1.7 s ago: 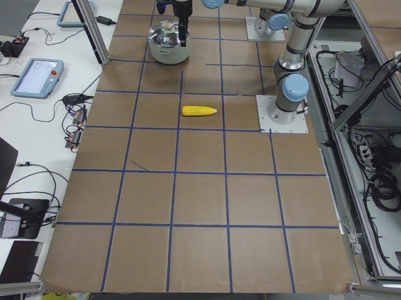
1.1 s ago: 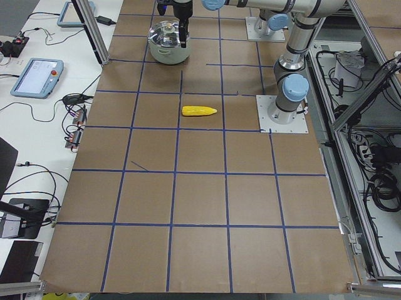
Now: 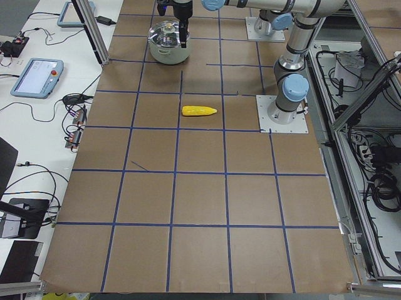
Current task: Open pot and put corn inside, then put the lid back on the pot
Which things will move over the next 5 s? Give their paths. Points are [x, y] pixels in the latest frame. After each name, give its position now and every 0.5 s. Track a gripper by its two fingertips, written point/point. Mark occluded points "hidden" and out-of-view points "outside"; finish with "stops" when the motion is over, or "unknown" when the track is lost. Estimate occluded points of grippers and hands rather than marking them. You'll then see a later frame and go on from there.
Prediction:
glass pot lid: [169, 32] [169, 32] [169, 32] [169, 32] [169, 32] [169, 32] [169, 31] [170, 28] [176, 13] [192, 6] [196, 5]
robot's left gripper: [184, 48]/[186, 36] [184, 49]/[185, 36] [184, 49]/[185, 37] [184, 49]/[186, 37] [184, 49]/[186, 37] [184, 49]/[186, 37] [184, 49]/[186, 37] [184, 49]/[186, 37] [186, 55]/[187, 44] [188, 82]/[189, 69] [190, 103]/[191, 90]
robot's right gripper: [180, 18]/[179, 9] [177, 30]/[175, 21] [174, 34]/[172, 24] [172, 33]/[171, 24] [169, 32]/[168, 24] [170, 33]/[169, 26] [171, 32]/[171, 26] [172, 24]/[171, 19] outside outside [199, 0]/outside

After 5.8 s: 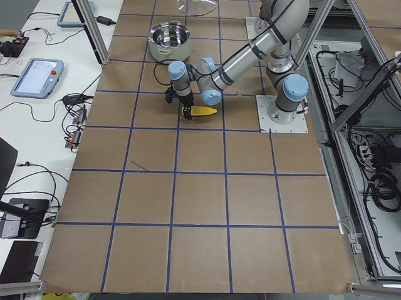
yellow corn cob: [199, 111] [198, 106] [197, 100] [188, 73] [179, 46] [173, 35] [171, 38] [170, 43] stops
glass pot lid: [197, 4] [197, 4] [197, 4] hidden hidden hidden hidden hidden hidden hidden [172, 26]
robot's left gripper: [191, 119]/[192, 106] [192, 115]/[193, 108] [191, 103]/[192, 99] [181, 68]/[182, 64] [172, 43]/[172, 39] [165, 34]/[165, 30] [164, 36]/[165, 32] [162, 39]/[164, 28] [159, 41]/[163, 31] [167, 49]/[170, 37] [179, 55]/[182, 43]
robot's right gripper: outside outside outside outside outside outside outside outside outside [186, 9]/[185, 4] [174, 24]/[173, 19]

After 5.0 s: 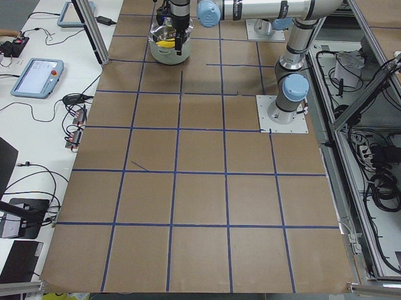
glass pot lid: [172, 26] [170, 30] [169, 32] stops
robot's left gripper: [179, 56]/[182, 43] [182, 50]/[185, 38] [183, 52]/[185, 40] [185, 53]/[185, 41] [187, 55]/[187, 42] stops
robot's right gripper: [174, 24]/[173, 19] [171, 29]/[169, 24] [171, 30]/[169, 25] [169, 31]/[167, 25] [169, 29]/[166, 19] [184, 11]/[182, 1] [194, 0]/outside outside stops

